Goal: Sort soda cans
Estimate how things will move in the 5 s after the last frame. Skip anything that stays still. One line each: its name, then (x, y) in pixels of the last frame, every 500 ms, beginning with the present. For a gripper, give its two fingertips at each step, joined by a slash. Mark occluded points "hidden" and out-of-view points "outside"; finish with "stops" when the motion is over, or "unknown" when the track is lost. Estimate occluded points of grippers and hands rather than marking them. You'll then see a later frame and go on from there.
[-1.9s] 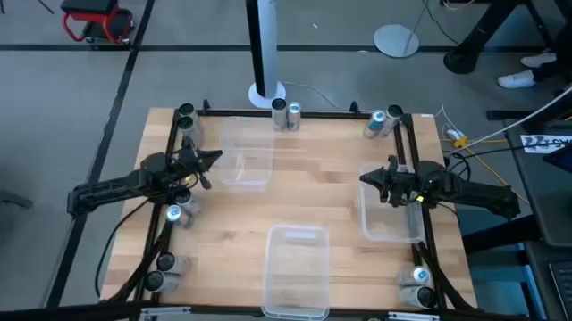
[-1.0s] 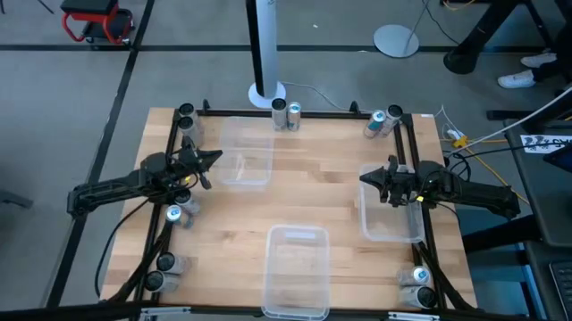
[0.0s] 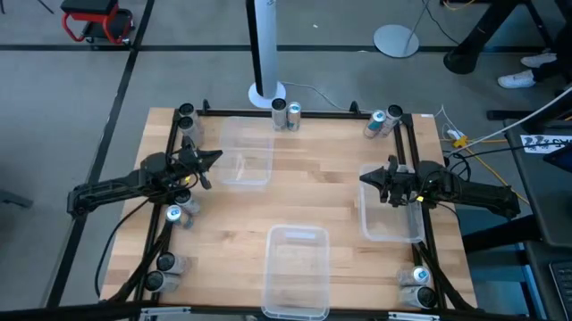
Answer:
clear plastic bin: (246, 152) (246, 152) (246, 152) (246, 152) (246, 152) (246, 152) (246, 152) (246, 152) (246, 152) (244, 154) (236, 165)
robot's left gripper: (223, 153)/(223, 153) (223, 153)/(223, 153) (223, 152)/(223, 152) (217, 140)/(217, 140) (232, 135)/(232, 135) (236, 128)/(239, 136) (241, 152)/(243, 167) (243, 170)/(244, 185) (242, 177)/(242, 188) (243, 184)/(243, 184) (237, 199)/(237, 199)
robot's right gripper: (359, 178)/(359, 178) (360, 173)/(360, 173) (362, 169)/(362, 168) (368, 163)/(368, 162) (377, 157)/(378, 157) (374, 158)/(375, 158) (371, 160)/(372, 160) stops

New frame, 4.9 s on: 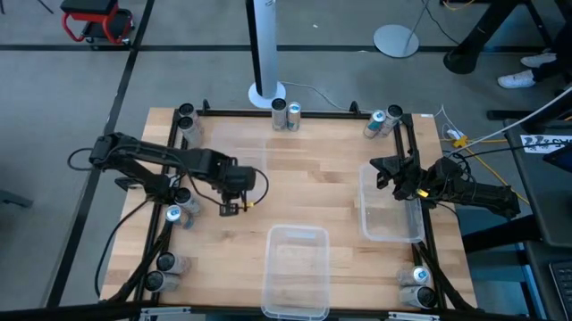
clear plastic bin: (238, 160) (230, 185) (223, 212) (224, 236) (224, 253) stops
robot's left gripper: (239, 195)/(239, 195) (230, 220)/(230, 221) (223, 253)/(223, 254) (222, 286)/(222, 288) (226, 295)/(225, 302) (224, 288)/(224, 299) (239, 243)/(237, 257) (259, 221)/(258, 234) (262, 205)/(261, 218) stops
robot's right gripper: (370, 161)/(371, 161) (369, 162)/(369, 162) (369, 162)/(369, 162) (368, 162)/(369, 162) (367, 163)/(368, 163) (368, 171)/(369, 169) (372, 169)/(379, 160) (359, 167)/(357, 155) (360, 190)/(353, 178) (377, 228)/(373, 215) (389, 248)/(385, 234)

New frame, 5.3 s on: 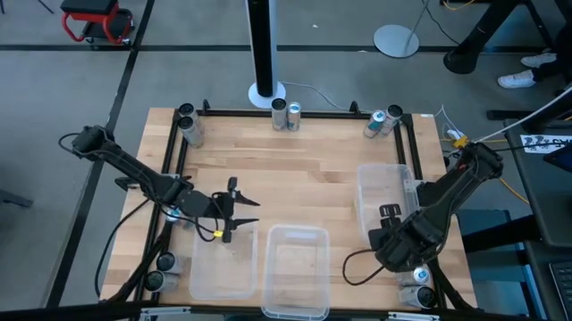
clear plastic bin: (389, 202) (378, 207) (367, 212) (360, 231) (356, 242) stops
robot's left gripper: (260, 207)/(259, 219) (260, 207)/(259, 219) (260, 207)/(259, 219) (260, 207)/(259, 219) (260, 207)/(259, 219) (260, 207)/(259, 219) (260, 207)/(259, 219) (260, 207)/(259, 219) (259, 207)/(258, 219) (260, 204)/(260, 216) (263, 188)/(264, 200)
robot's right gripper: (387, 247)/(384, 234) (384, 240)/(382, 233) (371, 248)/(370, 245) (352, 280)/(351, 277) (349, 289)/(348, 284) (358, 287)/(354, 275) (370, 250)/(367, 237) (368, 195)/(368, 184) (375, 149)/(371, 133) (377, 112)/(374, 91) (380, 106)/(379, 85)

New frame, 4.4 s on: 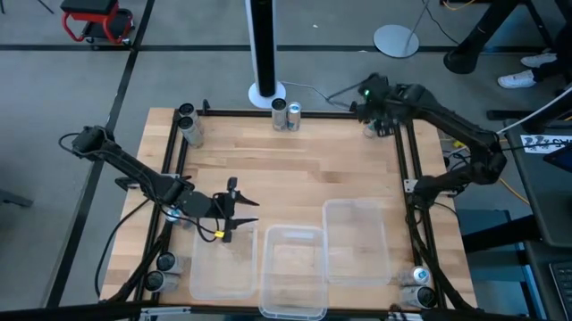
slim silver and blue can: (374, 124) (374, 124) (374, 124) (374, 124) (374, 124) (374, 125) (376, 122) (376, 119) (360, 137) (350, 178) (354, 214)
robot's left gripper: (260, 206)/(259, 218) (263, 190)/(264, 201) stops
robot's right gripper: (377, 115)/(374, 94) (385, 105)/(383, 84) (376, 120)/(372, 100) (379, 122)/(374, 103) (380, 125)/(375, 107) (380, 130)/(375, 115) (381, 124)/(377, 113) (383, 118)/(380, 105) (373, 135)/(367, 120) (362, 178)/(354, 163) (370, 219)/(362, 202)

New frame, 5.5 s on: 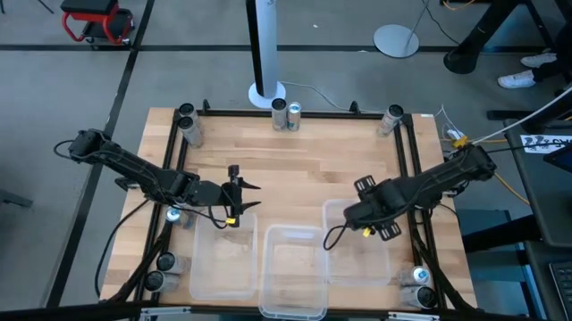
clear plastic bin: (356, 242) (366, 234) (366, 234) (366, 230) stops
robot's left gripper: (261, 190)/(261, 201) (261, 190)/(262, 201) (261, 190)/(261, 201) (261, 190)/(261, 201) (261, 190)/(261, 201) (261, 190)/(261, 201) (261, 186)/(262, 198) (261, 182)/(263, 195) (265, 158)/(268, 175) (279, 113)/(285, 129) (292, 92)/(297, 107)
robot's right gripper: (374, 218)/(367, 204) (378, 214)/(370, 201) (372, 212)/(365, 199) (375, 213)/(367, 199) (372, 215)/(362, 197) (356, 191)/(347, 173) (343, 171)/(334, 154) (333, 151)/(324, 134) (331, 146)/(322, 130) (351, 154)/(347, 138) (341, 158)/(337, 145)

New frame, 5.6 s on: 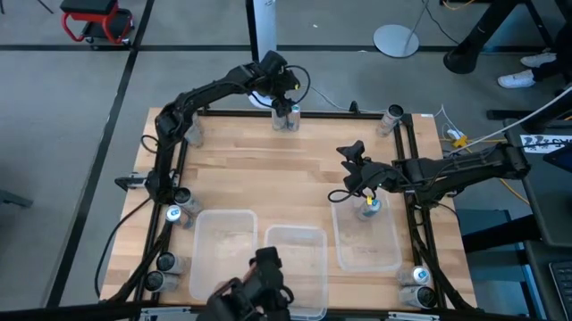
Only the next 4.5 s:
robot's left gripper: (292, 91)/(295, 104) (295, 97)/(297, 111) (275, 87)/(279, 102) (248, 97)/(253, 114) (253, 135)/(255, 151) (255, 147)/(255, 163) (254, 149)/(254, 165) (254, 149)/(254, 165) (254, 150)/(254, 167) (256, 156)/(254, 173)
robot's right gripper: (342, 161)/(337, 148) (341, 161)/(337, 148) (332, 147)/(330, 133) (319, 114)/(315, 97) (301, 96)/(297, 78) (295, 104)/(292, 87) (292, 110)/(289, 92) (295, 111)/(294, 94) (290, 118)/(289, 101) (291, 119)/(290, 105)

